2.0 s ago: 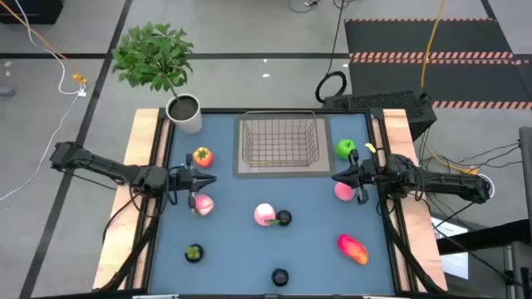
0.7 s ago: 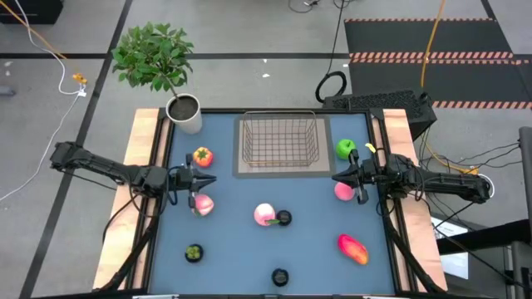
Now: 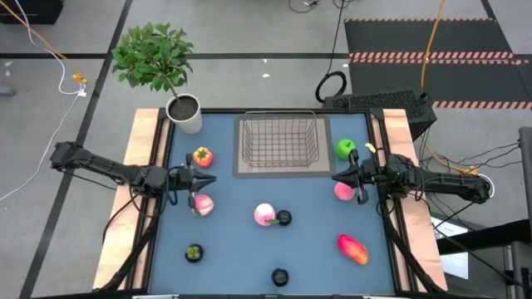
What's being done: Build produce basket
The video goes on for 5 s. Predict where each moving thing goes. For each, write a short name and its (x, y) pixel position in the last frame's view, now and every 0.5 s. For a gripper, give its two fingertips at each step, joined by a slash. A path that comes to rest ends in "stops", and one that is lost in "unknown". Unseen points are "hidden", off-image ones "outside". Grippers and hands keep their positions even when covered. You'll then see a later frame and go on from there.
robot's right gripper: (331, 179)/(331, 179) (331, 179)/(331, 179) (331, 179)/(331, 179) (334, 171)/(334, 171) (334, 176)/(333, 174) (325, 168)/(324, 154) (338, 140)/(352, 130) (340, 143)/(355, 136) (336, 153)/(350, 147) stops

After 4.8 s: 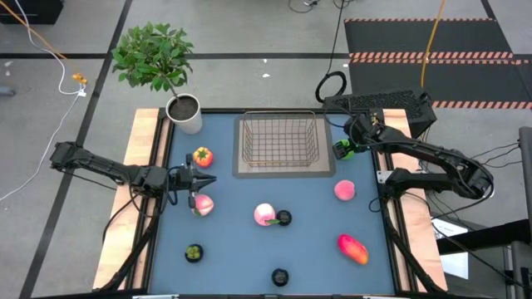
green apple: (345, 149) (345, 149) (344, 149) (345, 139) (324, 114) (291, 132) (286, 139) (288, 141) (292, 141) stops
robot's right gripper: (338, 154)/(350, 149) (334, 153)/(350, 147) (335, 153)/(349, 147) (335, 137)/(350, 131) (319, 109)/(332, 99) (278, 142)/(289, 129) (278, 147)/(288, 134) (281, 147)/(291, 134) (284, 145)/(295, 130) (297, 145)/(308, 129) (337, 191)/(350, 175)

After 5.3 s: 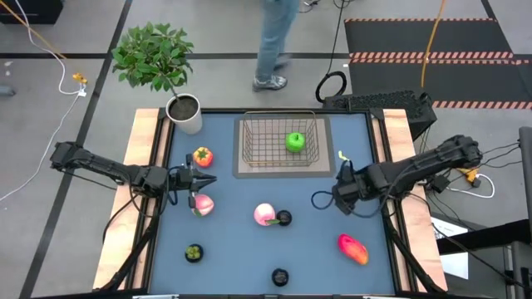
pink peach: hidden (344, 190) (342, 187) (343, 180) (291, 129) (282, 133) (275, 139) stops
robot's right gripper: (346, 198)/(361, 182) (341, 192)/(355, 178) (334, 194)/(345, 183) (340, 172)/(353, 159) (297, 131)/(310, 118) (274, 145)/(283, 130) (268, 149)/(275, 135) (271, 143)/(281, 129) (271, 141)/(284, 127) (300, 155)/(314, 140) (325, 218)/(332, 198)

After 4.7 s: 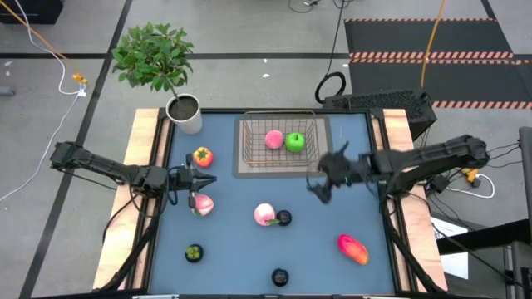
red-orange mango: (352, 248) (352, 248) (352, 248) (357, 247) (345, 231) (331, 213) (314, 192) (301, 170) (293, 149) (285, 134) (282, 142)
robot's right gripper: (307, 188)/(317, 170) (333, 231)/(341, 213) (343, 250)/(351, 232) (346, 253)/(354, 235) (343, 243)/(347, 230) (321, 223)/(323, 209) (304, 208)/(302, 193) (294, 167)/(295, 151) (287, 130)/(293, 120) (275, 139)/(279, 129) (273, 146)/(277, 135)

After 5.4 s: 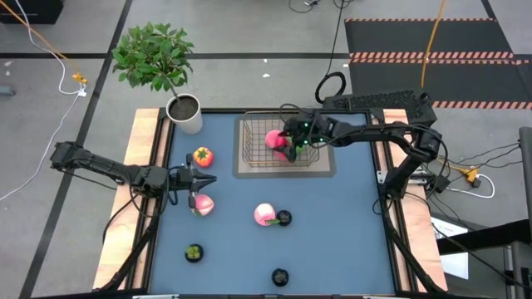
red-orange mango: (281, 149) (275, 154) (271, 158) stops
dark mangosteen: (283, 218) (283, 218) (283, 218) (283, 218) (283, 215) (285, 209) (286, 205) (287, 203) (282, 188) (270, 154) (259, 128)
robot's right gripper: (272, 147)/(277, 135) (268, 141)/(275, 128) (278, 158)/(278, 140) (286, 229)/(277, 208) (280, 241)/(277, 222) (279, 226)/(278, 207) (281, 215)/(282, 198) (284, 209)/(287, 193) (277, 202)/(279, 190) (260, 132)/(266, 120) (254, 132)/(259, 123)

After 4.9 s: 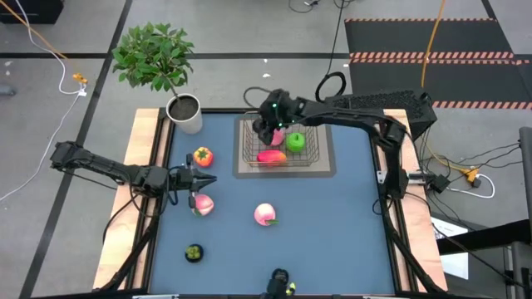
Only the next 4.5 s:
dark mangosteen: (259, 126) (258, 133) (257, 140) stops
robot's right gripper: (255, 129)/(259, 121) (254, 138)/(258, 128) (252, 140)/(256, 126) (261, 141)/(261, 123) (265, 190)/(266, 174) (273, 213)/(279, 201) (261, 211)/(265, 196) (261, 212)/(261, 193) (255, 217)/(260, 196) (262, 223)/(264, 203)

